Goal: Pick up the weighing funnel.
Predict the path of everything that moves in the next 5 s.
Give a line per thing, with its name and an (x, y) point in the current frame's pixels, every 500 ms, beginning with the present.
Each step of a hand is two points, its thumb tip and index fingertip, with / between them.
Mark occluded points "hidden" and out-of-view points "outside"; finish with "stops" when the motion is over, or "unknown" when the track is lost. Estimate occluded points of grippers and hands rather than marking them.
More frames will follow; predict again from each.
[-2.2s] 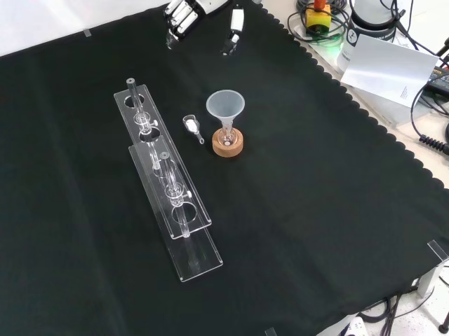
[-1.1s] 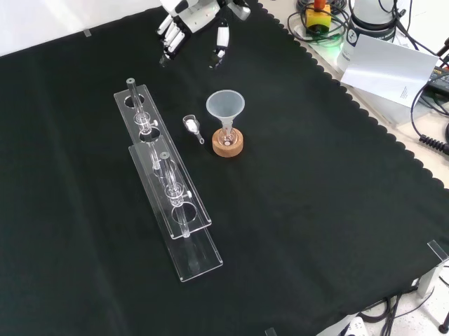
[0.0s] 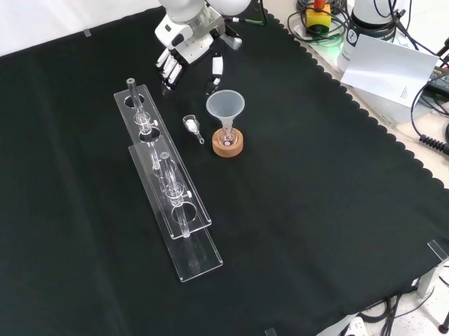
white five-fingered robot hand: (208, 94)/(164, 93) (211, 102)/(169, 103) (213, 110)/(172, 112) (211, 113)/(171, 117) (210, 117)/(171, 121) (209, 120)/(171, 125) (208, 122)/(172, 127) (208, 124)/(174, 128) (208, 125)/(176, 127) stops

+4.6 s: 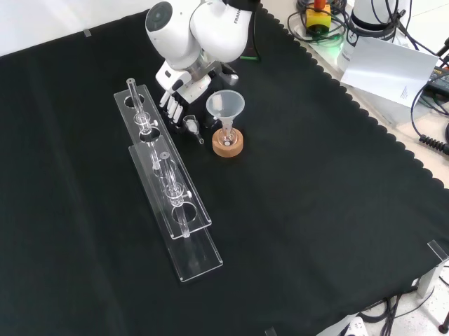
glass weighing funnel with white powder: (193, 128) (193, 128) (193, 128) (193, 127) (194, 127) (193, 123) (191, 116) (189, 109) (190, 100) (191, 89) (192, 79)
white five-fingered robot hand: (207, 126)/(178, 129) (206, 126)/(179, 129) (206, 126)/(180, 128) (205, 126)/(180, 128) (205, 126)/(181, 128) (204, 121)/(180, 124) (202, 114)/(178, 116) (200, 106)/(175, 109) (202, 97)/(176, 99) (204, 88)/(177, 90) (206, 78)/(178, 80)

